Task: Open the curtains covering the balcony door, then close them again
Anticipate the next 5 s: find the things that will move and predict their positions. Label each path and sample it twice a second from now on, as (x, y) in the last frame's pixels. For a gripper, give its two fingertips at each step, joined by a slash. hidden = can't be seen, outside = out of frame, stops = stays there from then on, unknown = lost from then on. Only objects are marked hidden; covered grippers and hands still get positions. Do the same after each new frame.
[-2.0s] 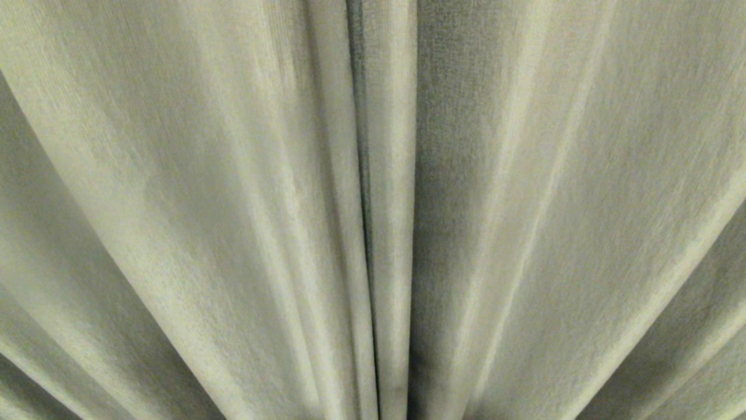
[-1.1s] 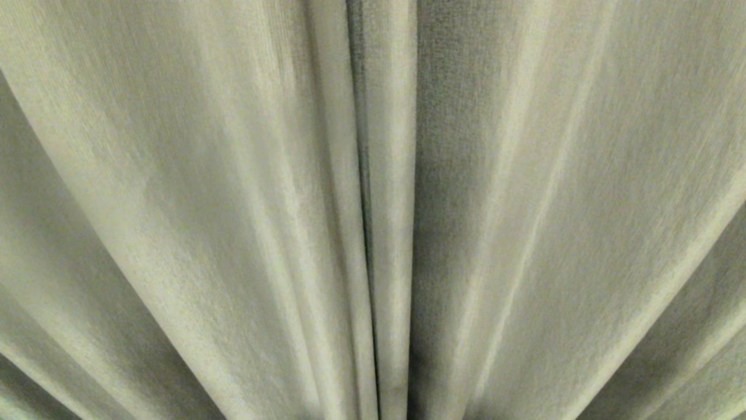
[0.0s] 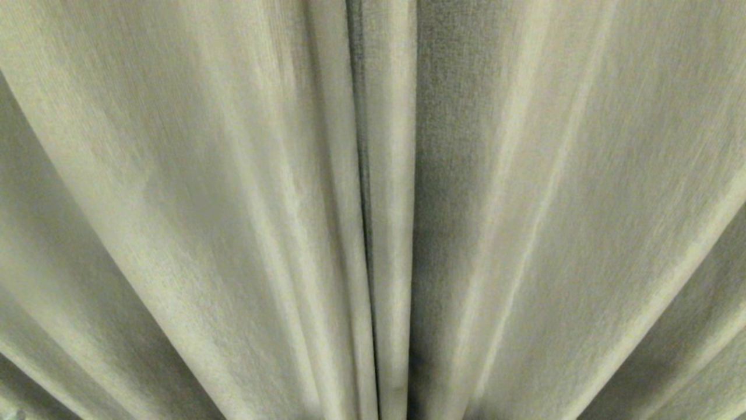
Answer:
left gripper: (22, 413)/(15, 417) outside outside outside (76, 141)/(58, 159) (219, 51)/(193, 77) (272, 45)/(254, 55) outside outside outside outside

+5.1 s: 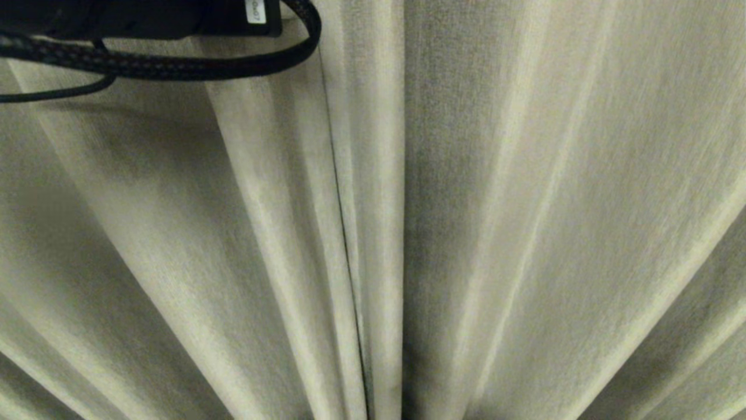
beige curtain: (175, 216) (158, 222) (142, 229) (114, 238) (100, 244) (91, 249) (86, 254) (80, 266) (75, 282) (90, 255) (105, 245)
beige curtain: (543, 205) (536, 205) (532, 204) stops
sheer white curtain: hidden hidden (166, 215) (150, 218) (141, 220) (136, 220) (136, 220) (141, 219) (149, 217) (159, 217) (157, 217)

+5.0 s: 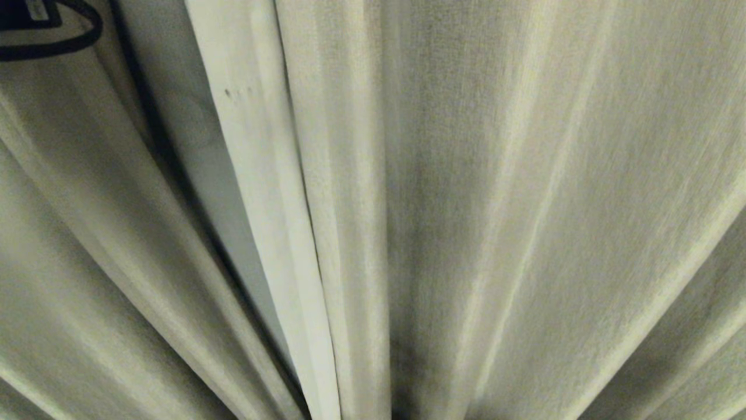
beige curtain: (105, 245) (87, 280) (70, 323) (64, 334) (75, 333) (75, 329) (69, 332) (64, 336) (60, 339) (63, 341) (64, 344)
beige curtain: (527, 204) (524, 204) (525, 204) (526, 204) (526, 204) (521, 204) (546, 209) (573, 213) (609, 230) (669, 276) (681, 301)
sheer white curtain: (157, 217) (156, 217) (159, 216) (160, 216) (159, 216) (156, 216) (160, 215) (164, 214) (168, 213) stops

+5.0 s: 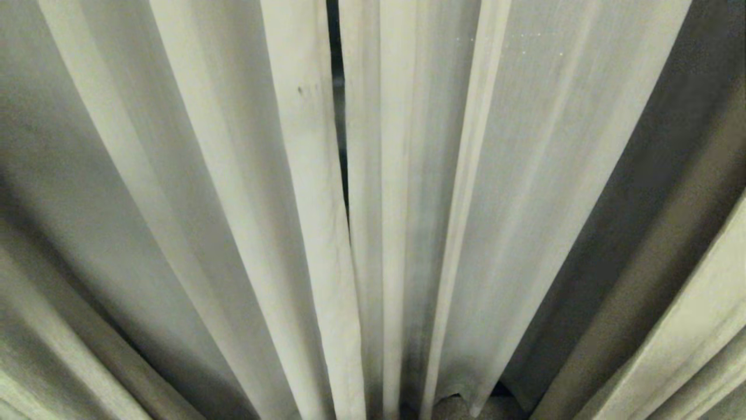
beige curtain: (64, 344) (64, 341) (63, 344) (50, 366) (36, 388) (34, 390) (33, 392) (29, 395) (23, 401) (16, 405) (10, 411)
beige curtain: (681, 301) (682, 324) (678, 325) (693, 358) (716, 391) (724, 399) (725, 400) (725, 401) (731, 407) (740, 415) hidden
left gripper: outside outside outside outside outside outside outside (50, 300)/(41, 292) (55, 344)/(49, 334) outside outside

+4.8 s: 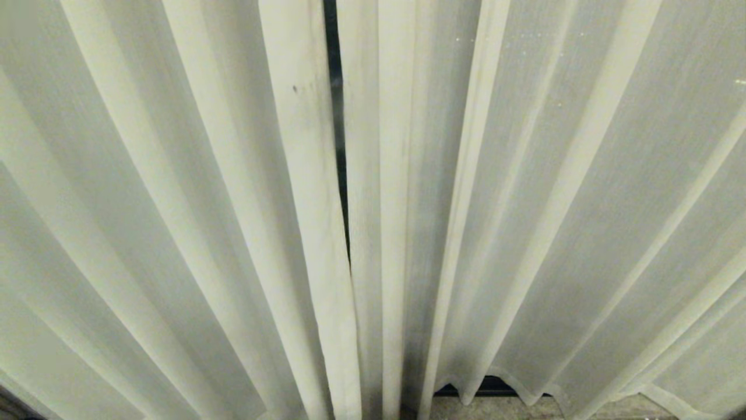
left gripper: outside outside outside outside outside outside outside outside (39, 101)/(22, 86) (208, 60)/(170, 44) (291, 2)/(275, 0)

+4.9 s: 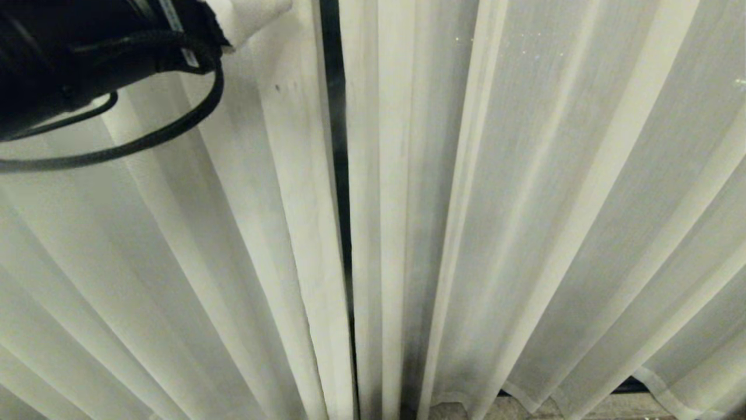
sheer white curtain: (169, 213) (169, 213) (169, 213) (169, 213) (165, 216) (151, 222) (129, 230) (109, 236) (111, 232) (117, 229) (126, 231)
sheer white curtain: (545, 201) (546, 201) (547, 201) (548, 201) (548, 201) (548, 201) (548, 201) (548, 201) (549, 201) (557, 202) (584, 209)

